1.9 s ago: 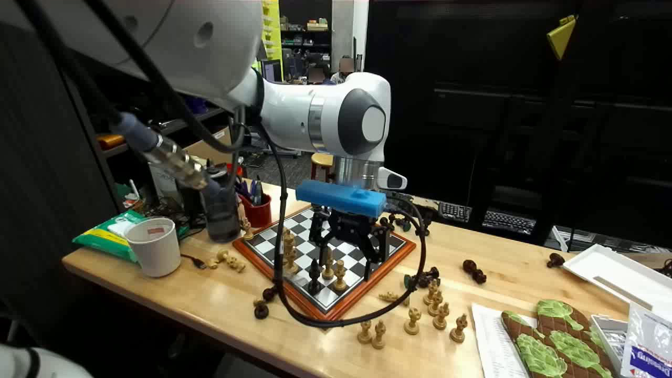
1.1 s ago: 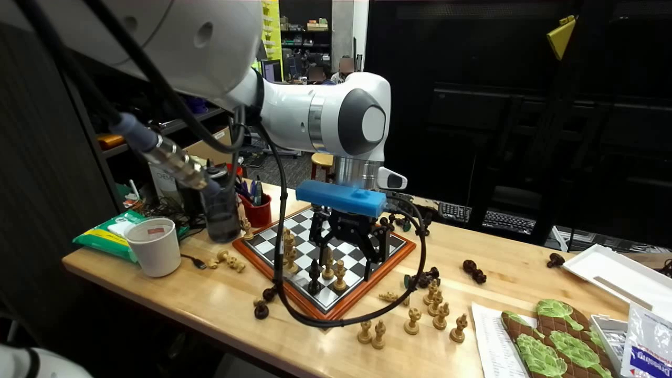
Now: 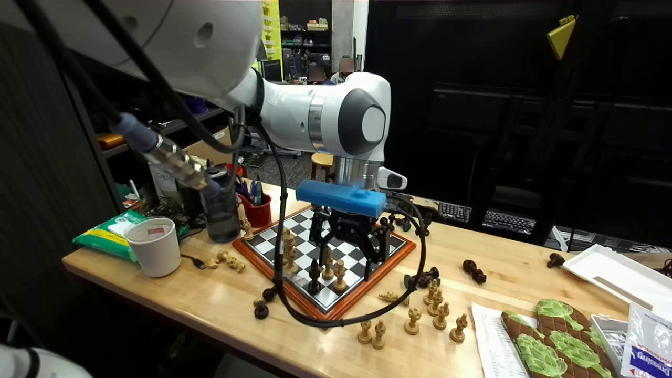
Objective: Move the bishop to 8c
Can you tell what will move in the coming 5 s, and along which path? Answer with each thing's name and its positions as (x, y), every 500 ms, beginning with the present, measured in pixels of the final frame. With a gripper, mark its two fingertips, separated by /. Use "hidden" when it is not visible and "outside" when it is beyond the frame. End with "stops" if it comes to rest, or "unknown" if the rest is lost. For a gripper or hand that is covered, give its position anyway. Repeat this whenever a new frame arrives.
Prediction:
gripper: (366, 281)/(325, 267) (366, 281)/(325, 267) (357, 271)/(317, 259) (352, 264)/(316, 251) (343, 267)/(309, 252) (344, 269)/(309, 254) (342, 270)/(309, 254) (338, 270)/(308, 254) (331, 277)/(302, 258) (324, 282)/(305, 268) (316, 279)/(309, 275)

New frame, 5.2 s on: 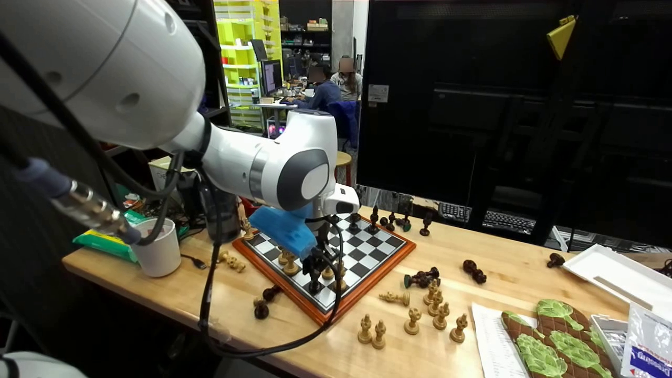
black chess bishop: (313, 277) (312, 276) (311, 275) (311, 274) (311, 274) (311, 274) (312, 275) (311, 269) (311, 254) (312, 231) (311, 206)
gripper: (315, 279)/(308, 274) (311, 267)/(304, 264) (313, 247)/(304, 244) (322, 254)/(299, 243) (328, 267)/(299, 251) (323, 273)/(305, 263) (317, 272)/(310, 268) (315, 266)/(308, 263) (317, 255)/(310, 252) (315, 228)/(307, 226) (315, 203)/(307, 202)

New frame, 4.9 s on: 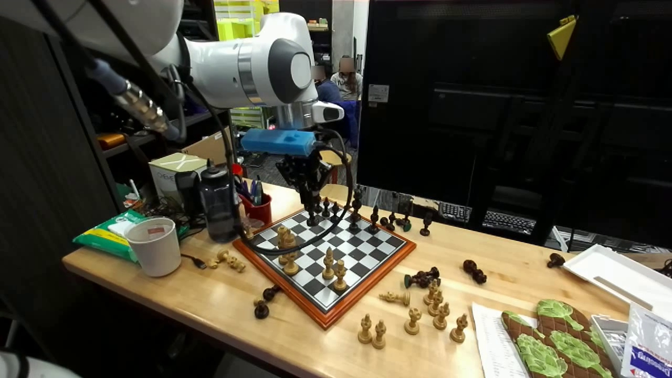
black chess bishop: (310, 207) (322, 203) (335, 203) (332, 199) (330, 195) (328, 191) (329, 187) (331, 184) (333, 185) (342, 181) (348, 185)
gripper: (314, 206)/(307, 204) (327, 200)/(319, 199) (339, 198)/(332, 198) (339, 198)/(331, 198) (336, 197)/(329, 197) (331, 187)/(324, 188) (334, 177)/(327, 177) (334, 179)/(328, 179) (336, 180)/(329, 180) (344, 177)/(337, 177) (350, 181)/(344, 182)

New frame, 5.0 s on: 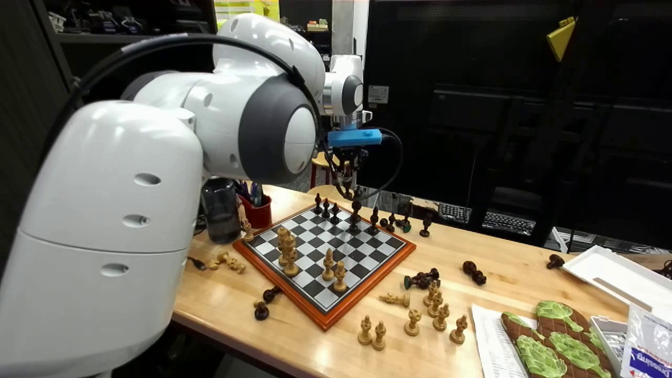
black chess bishop: (348, 185) (347, 188) (347, 192) (344, 194) (343, 198) (342, 201) stops
gripper: (350, 181)/(344, 182) (350, 184)/(344, 184) (351, 188)/(345, 188) (348, 191)/(342, 191) (347, 194)/(341, 194) (346, 196)/(340, 196) stops

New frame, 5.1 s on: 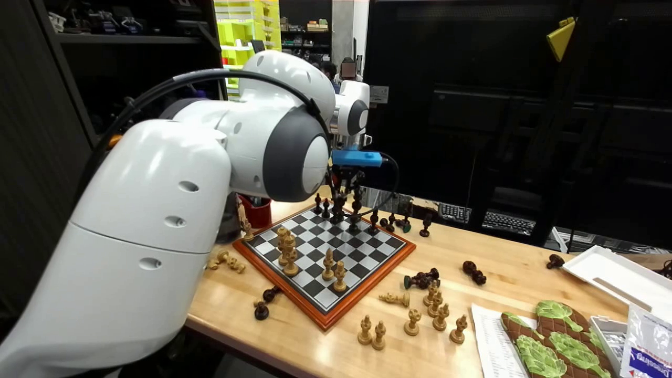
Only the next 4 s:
gripper: (344, 200)/(338, 200) (346, 200)/(340, 200) (346, 200)/(341, 200) (347, 199)/(341, 199) (354, 197)/(335, 197) (359, 188)/(333, 189) (358, 175)/(332, 176) (350, 161)/(321, 161) (337, 167)/(308, 165)

